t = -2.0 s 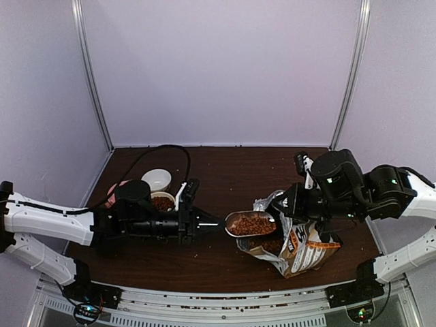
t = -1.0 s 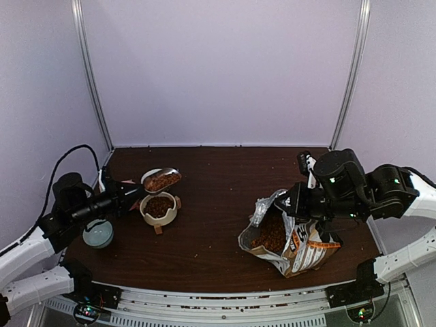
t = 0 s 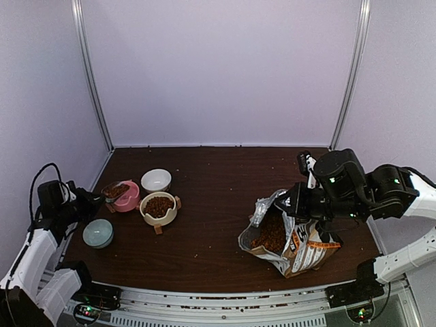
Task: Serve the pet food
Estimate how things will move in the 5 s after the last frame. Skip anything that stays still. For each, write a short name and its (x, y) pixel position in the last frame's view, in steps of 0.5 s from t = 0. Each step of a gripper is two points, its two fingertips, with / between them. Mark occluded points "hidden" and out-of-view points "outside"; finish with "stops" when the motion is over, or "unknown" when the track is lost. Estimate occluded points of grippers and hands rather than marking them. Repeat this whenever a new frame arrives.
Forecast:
metal scoop: (113, 192) (109, 191) (105, 188) (99, 183) (105, 183) (155, 189) (208, 222) (248, 233) hidden (267, 240) (259, 243)
robot's left gripper: (103, 198)/(104, 196) (99, 195)/(100, 193) (95, 192)/(96, 190) (90, 185)/(92, 184) (89, 184)/(91, 183) (138, 177)/(140, 177) (185, 220)/(186, 221) (239, 225)/(242, 226) (253, 237)/(256, 239) (268, 245)/(270, 246) (249, 246)/(251, 246)
robot's right gripper: (278, 201)/(278, 201) (278, 201)/(278, 201) (278, 201)/(278, 201) (278, 201)/(279, 201) (277, 201)/(277, 201) (268, 205)/(268, 205) (258, 208)/(258, 208) (260, 208)/(260, 208) (261, 208)/(261, 208) (267, 211)/(268, 211) (269, 210)/(269, 210)

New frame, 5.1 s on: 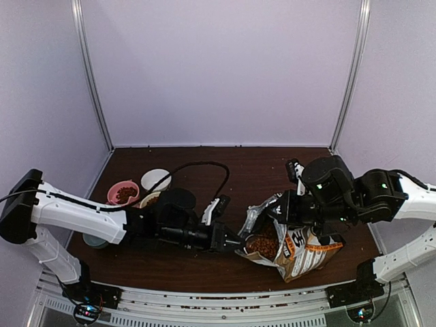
metal scoop: (256, 244) (249, 227) (256, 227) (263, 226) (254, 225) (253, 219) (256, 220) (260, 219) (250, 216) (224, 208) (184, 195)
robot's left gripper: (243, 245)/(245, 244) (231, 228)/(232, 226) (240, 226)/(241, 225) (248, 228)/(250, 226) (235, 226)/(236, 225) (229, 218)/(230, 216) (237, 220)/(238, 219) (246, 223)/(247, 221) (235, 222)/(236, 220) (212, 210)/(213, 208) (163, 187)/(163, 185)
robot's right gripper: (269, 209)/(269, 210) (269, 209)/(270, 209) (269, 209)/(269, 209) (267, 209)/(267, 209) (280, 202)/(281, 202) (283, 200)/(283, 201) (276, 203)/(276, 203) (270, 205)/(270, 205) (276, 203)/(276, 203) stops

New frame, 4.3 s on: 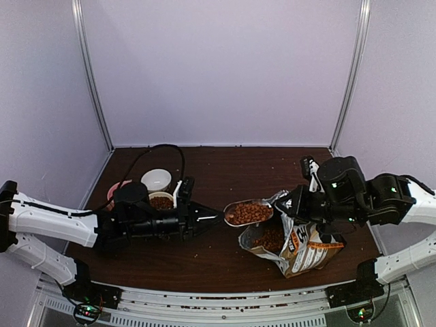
metal scoop: (243, 213) (203, 201) (163, 189) (123, 177) (110, 186) (106, 188) (104, 188) (100, 188) (95, 183) (95, 181) (112, 180)
robot's left gripper: (223, 217)/(223, 215) (190, 199)/(190, 196) (139, 187)/(139, 184) (113, 184)/(112, 182) (99, 194)/(99, 191) (97, 195)/(98, 192) (95, 193)/(96, 190) (91, 191)/(93, 189) (84, 183)/(86, 181) (88, 181)/(90, 180) (94, 179)/(96, 178)

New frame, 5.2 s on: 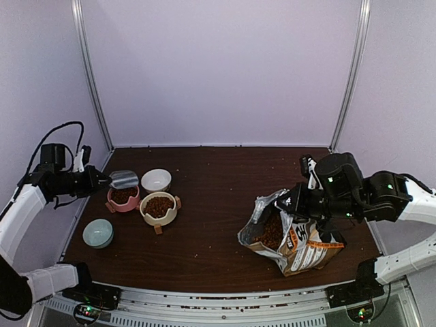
metal scoop: (120, 179) (154, 186) (188, 193) (217, 201) (214, 202) (211, 201) (211, 200) (211, 200) hidden hidden hidden
pet food bag: (292, 236) (291, 235) (290, 235) (290, 235) (290, 232) (291, 230) (291, 230) (291, 230) (292, 231) (288, 231) (274, 232)
robot's left gripper: (110, 182)/(111, 180) (170, 192)/(172, 192) (203, 193)/(205, 192) (203, 203)/(211, 201) (195, 196)/(211, 193) (183, 173)/(202, 173) (238, 220)/(255, 223) (239, 225)/(258, 225) (233, 233)/(250, 234) (244, 233)/(252, 232) (248, 231)/(248, 231)
robot's right gripper: (279, 201)/(279, 201) (275, 200)/(276, 200) (276, 200)/(277, 200) (273, 201)/(273, 201) (274, 197)/(275, 198) (278, 195)/(278, 195) (276, 195)/(277, 195) (277, 194)/(278, 194) (275, 195)/(276, 196) (271, 199)/(272, 199) (255, 204)/(256, 204)

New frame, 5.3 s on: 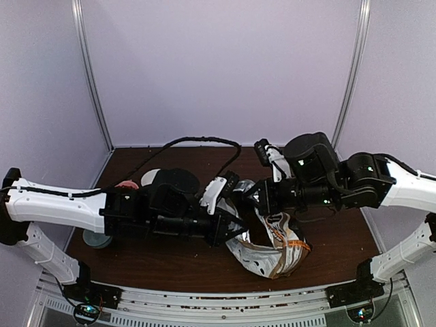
pet food bag: (265, 233) (262, 226) (261, 222) (259, 223) (255, 225) (252, 227) (253, 239) (255, 244) (251, 240) (242, 234) (223, 238)
robot's left gripper: (247, 227)/(247, 227) (254, 216)/(254, 216) (257, 207)/(258, 207) (260, 206)/(260, 206) (258, 206)/(258, 206) (196, 133)/(213, 133) (185, 158)/(199, 177) (209, 193)/(218, 219) (216, 204)/(216, 204) (189, 207)/(189, 207) (168, 204)/(168, 205)
robot's right gripper: (244, 198)/(245, 198) (258, 172)/(278, 172) (297, 204)/(308, 193) (273, 234)/(289, 207) (264, 225)/(274, 213) (261, 227)/(261, 226) (276, 232)/(276, 232) (281, 229)/(281, 229) (278, 218)/(279, 218) (273, 207)/(273, 206) (273, 204)/(276, 185)

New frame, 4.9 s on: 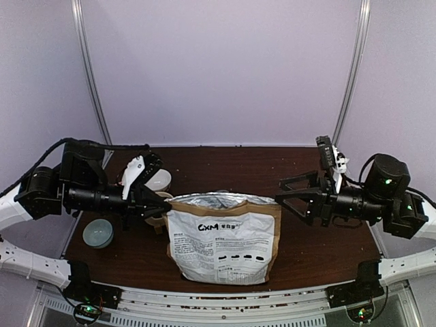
robot's left gripper: (169, 205)/(169, 205) (167, 205)/(168, 205) (164, 204)/(164, 205) (171, 179)/(178, 201) (231, 183)/(238, 212) (236, 184)/(243, 212) (244, 193)/(251, 221) (256, 213)/(258, 220) (257, 221)/(257, 221) (255, 216)/(256, 223) (250, 218)/(250, 219)
robot's right gripper: (275, 199)/(278, 186) (255, 219)/(258, 206) (259, 211)/(259, 210) (259, 216)/(259, 214) (272, 219)/(272, 202) (267, 220)/(268, 213) (268, 216)/(268, 215) (269, 216)/(269, 216) (262, 220)/(262, 216) (262, 217)/(262, 216) (260, 217)/(260, 214)

